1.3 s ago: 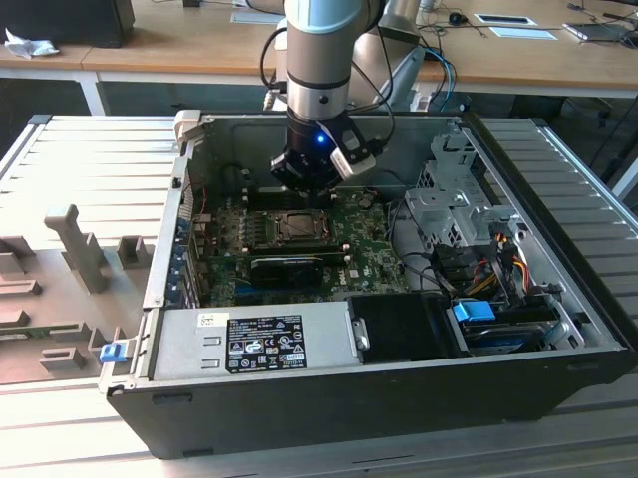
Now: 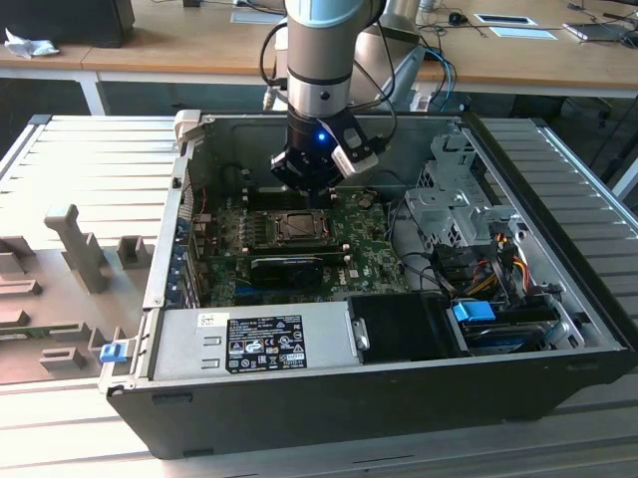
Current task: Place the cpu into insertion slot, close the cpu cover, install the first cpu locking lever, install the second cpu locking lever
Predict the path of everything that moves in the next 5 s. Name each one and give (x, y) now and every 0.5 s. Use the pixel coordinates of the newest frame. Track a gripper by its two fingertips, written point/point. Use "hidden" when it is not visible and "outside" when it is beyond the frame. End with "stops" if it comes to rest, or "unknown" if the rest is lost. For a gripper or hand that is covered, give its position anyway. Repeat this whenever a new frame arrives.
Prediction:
gripper: (312, 207)/(312, 207) (312, 207)/(312, 207) (312, 205)/(312, 206) (312, 212)/(312, 212) (312, 213)/(312, 213) (313, 209)/(312, 209) (313, 222)/(313, 222) (310, 228)/(310, 228) (298, 229)/(297, 229) (292, 234)/(291, 234) (287, 242)/(286, 242)

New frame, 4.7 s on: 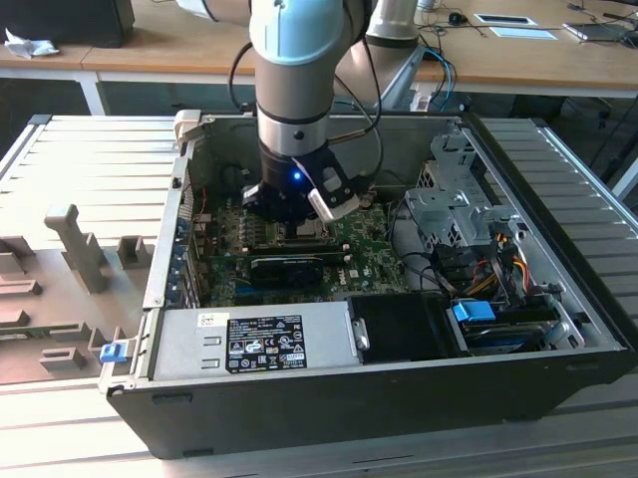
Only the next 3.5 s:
gripper: (291, 237)/(291, 237) (284, 243)/(284, 243) (282, 242)/(282, 242) (277, 243)/(277, 243) (275, 242)/(274, 242) stops

